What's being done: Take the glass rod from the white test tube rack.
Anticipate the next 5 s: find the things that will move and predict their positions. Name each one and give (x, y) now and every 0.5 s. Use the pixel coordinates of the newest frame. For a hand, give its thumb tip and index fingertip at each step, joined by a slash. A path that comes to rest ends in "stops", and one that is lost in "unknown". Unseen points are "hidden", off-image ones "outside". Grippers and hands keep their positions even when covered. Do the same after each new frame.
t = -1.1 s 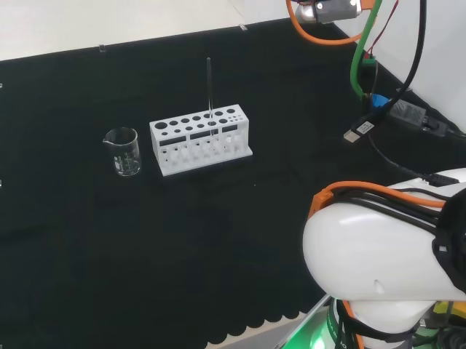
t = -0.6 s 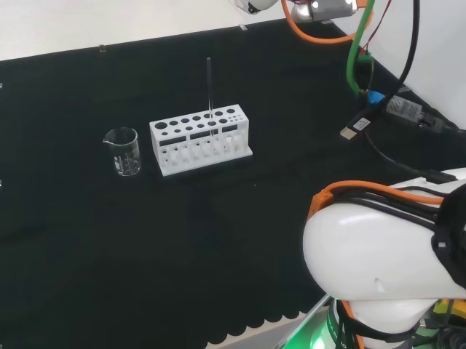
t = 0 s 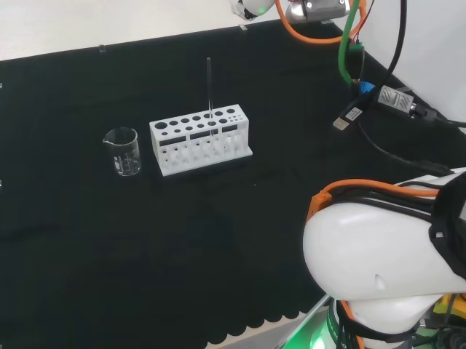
robot hand: (234, 8)/(230, 0) (229, 11)/(225, 0) (224, 13)/(221, 0) (218, 19)/(217, 0) (213, 24)/(214, 1) (207, 31)/(210, 7) (202, 37)/(206, 16) (199, 43)/(203, 25) (202, 51)/(206, 35) (206, 60)/(209, 44) (205, 66)/(207, 52)

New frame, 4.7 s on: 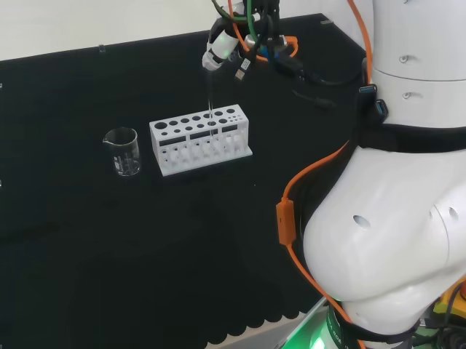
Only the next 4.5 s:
clear glass rod: (210, 104) (210, 104) (209, 104) (208, 104) (208, 104) (208, 103) (208, 92) (207, 74) (207, 63) (207, 63)
robot hand: (207, 63)/(210, 48) (205, 67)/(206, 55) (203, 72)/(202, 61) (201, 73)/(199, 63) (200, 75)/(198, 66) (203, 73)/(199, 63) (204, 60)/(198, 50) (206, 43)/(200, 33) (209, 32)/(202, 22) (210, 31)/(202, 20)

